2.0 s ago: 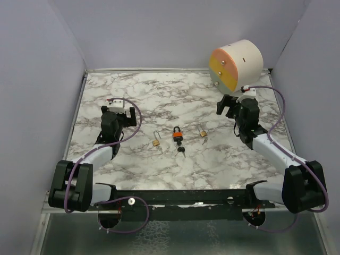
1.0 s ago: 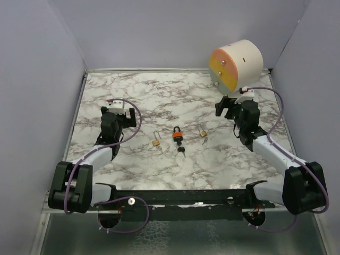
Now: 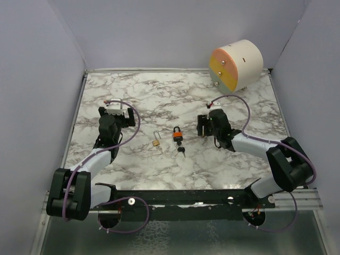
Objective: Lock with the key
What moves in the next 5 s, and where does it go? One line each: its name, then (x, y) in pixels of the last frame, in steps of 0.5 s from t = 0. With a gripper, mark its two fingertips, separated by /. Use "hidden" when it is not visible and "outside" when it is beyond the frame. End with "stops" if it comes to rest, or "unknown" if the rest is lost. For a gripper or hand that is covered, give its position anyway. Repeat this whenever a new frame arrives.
small brass padlock: (202, 132) hidden hidden hidden hidden hidden hidden hidden hidden (187, 103) (183, 105)
robot's left gripper: (114, 110)/(133, 111) (114, 111)/(132, 111) (113, 111)/(132, 111) (113, 111)/(131, 111) (112, 111)/(130, 111) (112, 111)/(130, 111) (112, 112)/(130, 111) (112, 112)/(130, 111) (112, 112)/(130, 111) (112, 109)/(128, 108) (116, 100)/(132, 101)
robot's right gripper: (198, 127)/(210, 125) (198, 131)/(210, 129) (197, 133)/(210, 131) (198, 133)/(208, 132) (198, 134)/(205, 133) (198, 135)/(205, 133) (198, 134)/(205, 133) (201, 134)/(203, 133) (201, 132)/(204, 131) (187, 108)/(190, 106) (189, 107)/(191, 103)

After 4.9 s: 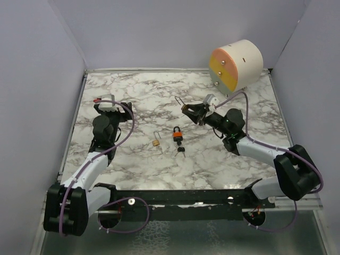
small brass padlock: (182, 104) (190, 109) (194, 113) (189, 118) (186, 120) (185, 118) (184, 118) (184, 119) (183, 119) (179, 116) (177, 113)
robot's left gripper: (114, 102)/(131, 102) (140, 92)/(151, 98) (165, 103)/(169, 113) (170, 107)/(172, 121) (174, 109)/(175, 117) (176, 109)/(178, 118) (176, 108)/(178, 116) (177, 108)/(179, 116) (179, 112)/(180, 114) (178, 112)/(178, 112) (179, 110)/(179, 110)
robot's right gripper: (184, 109)/(187, 106) (196, 113)/(197, 109) (195, 120)/(196, 115) (191, 124)/(192, 120) (188, 126)/(188, 121) (188, 122)/(188, 117) (188, 122)/(188, 118) (186, 124)/(187, 119) (185, 124)/(186, 120) (184, 120)/(185, 115) (176, 116)/(178, 112)

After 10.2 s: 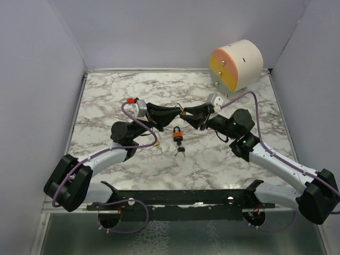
small brass padlock: (181, 109) (182, 109) (185, 105) (183, 107) (177, 109) (180, 112) (185, 117) (188, 119) (190, 121) stops
small silver key: hidden hidden hidden hidden (177, 117) (180, 120) (185, 125) (188, 126) (191, 129) stops
robot's left gripper: (182, 111)/(182, 111) (182, 111)/(182, 111) (185, 103)/(185, 103) (184, 107)/(184, 107) (178, 105)/(178, 105) (182, 110)/(182, 110) (186, 115)/(186, 115) (188, 116)/(188, 117) (190, 119)/(189, 120) stops
robot's right gripper: (180, 114)/(182, 109) (180, 114)/(183, 109) (182, 109)/(185, 104) (182, 113)/(190, 100) (189, 109)/(196, 100) (194, 117)/(195, 113) (195, 125)/(194, 121) (197, 129)/(196, 117) (196, 126)/(195, 115) (194, 127)/(192, 117) (191, 127)/(190, 118)

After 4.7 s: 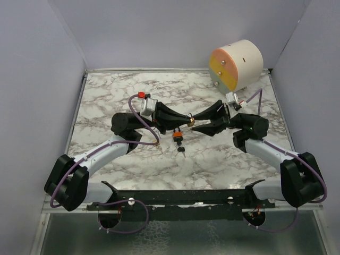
small brass padlock: (191, 121) (191, 119) (190, 119) (191, 114) (188, 110) (187, 109) (191, 113) (193, 116) stops
small silver key: (192, 129) (191, 127) (190, 126) (190, 121) (198, 109) (203, 103) hidden hidden (218, 139) stops
robot's left gripper: (190, 119)/(190, 119) (190, 117)/(190, 117) (190, 117)/(190, 117) (191, 110)/(191, 111) (187, 99)/(187, 100) (187, 106)/(187, 106) (192, 110)/(192, 110) (195, 114)/(196, 114) stops
robot's right gripper: (192, 127)/(191, 118) (191, 127)/(189, 118) (189, 123)/(189, 121) (189, 120)/(189, 118) (189, 116)/(189, 114) (209, 110)/(210, 110) (221, 123)/(222, 123) (223, 132)/(224, 132) (218, 133)/(224, 133) (217, 120)/(222, 120) (203, 122)/(210, 117)

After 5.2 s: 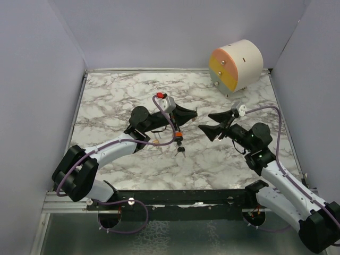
small brass padlock: (194, 115) (195, 120) (200, 126) (205, 133) (206, 135) (206, 135) (206, 134) (206, 132) hidden hidden hidden
robot's left gripper: (197, 113)/(197, 113) (197, 118)/(197, 118) (206, 122)/(206, 122) (208, 129)/(208, 130) (208, 132)/(208, 132) (203, 132)/(208, 134) (201, 130)/(207, 133) (204, 124)/(209, 127) (205, 128)/(209, 130) (206, 129)/(210, 131) (206, 131)/(208, 131)
robot's right gripper: (200, 124)/(209, 114) (204, 121)/(217, 110) (215, 113)/(232, 105) (215, 113)/(231, 106) (215, 113)/(231, 105) (215, 113)/(231, 105) (214, 114)/(229, 105) stops

